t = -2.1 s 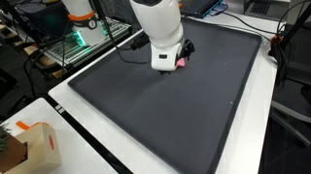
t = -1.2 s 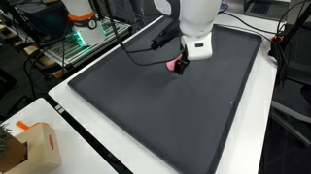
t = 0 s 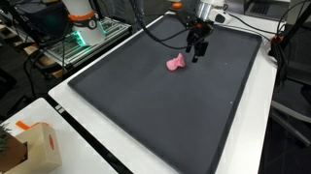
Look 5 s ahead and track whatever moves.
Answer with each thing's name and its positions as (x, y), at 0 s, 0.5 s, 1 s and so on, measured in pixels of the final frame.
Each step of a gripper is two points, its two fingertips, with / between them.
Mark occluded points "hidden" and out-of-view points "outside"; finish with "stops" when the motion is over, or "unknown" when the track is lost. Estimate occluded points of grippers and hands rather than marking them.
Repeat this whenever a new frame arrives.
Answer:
gripper: (194, 62)/(188, 53) (191, 61)/(179, 53) (188, 57)/(175, 50) (188, 56)/(177, 47) (189, 58)/(183, 47) (186, 60)/(187, 48) (180, 63)/(189, 51) (176, 64)/(190, 54) (174, 59)/(190, 50) (176, 43)/(194, 34) (175, 41)/(192, 32)

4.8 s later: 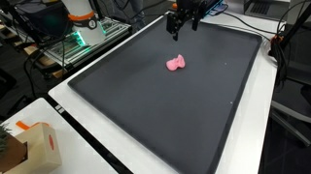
gripper: (176, 40)/(193, 31) (171, 49)/(188, 43) (167, 58)/(183, 53) (174, 62)/(182, 60) (177, 63)/(178, 62) (177, 63)/(178, 63) (172, 59)/(183, 56) (166, 51)/(186, 47) (160, 56)/(182, 55) (154, 64)/(175, 67) (151, 69)/(171, 73)

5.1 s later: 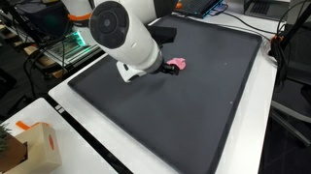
gripper: (152, 69)/(171, 73) (159, 69)/(179, 71) (166, 70)/(186, 67) (172, 69)/(188, 62) (180, 68)/(190, 58) (188, 65)/(190, 54) (191, 63)/(186, 52) (189, 61)/(180, 50) (186, 58)/(175, 48) (186, 56)/(174, 47) (186, 54)/(175, 44)

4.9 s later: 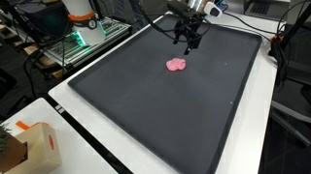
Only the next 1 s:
gripper: (186, 54)/(175, 45) (185, 51)/(178, 39) (189, 39)/(184, 27)

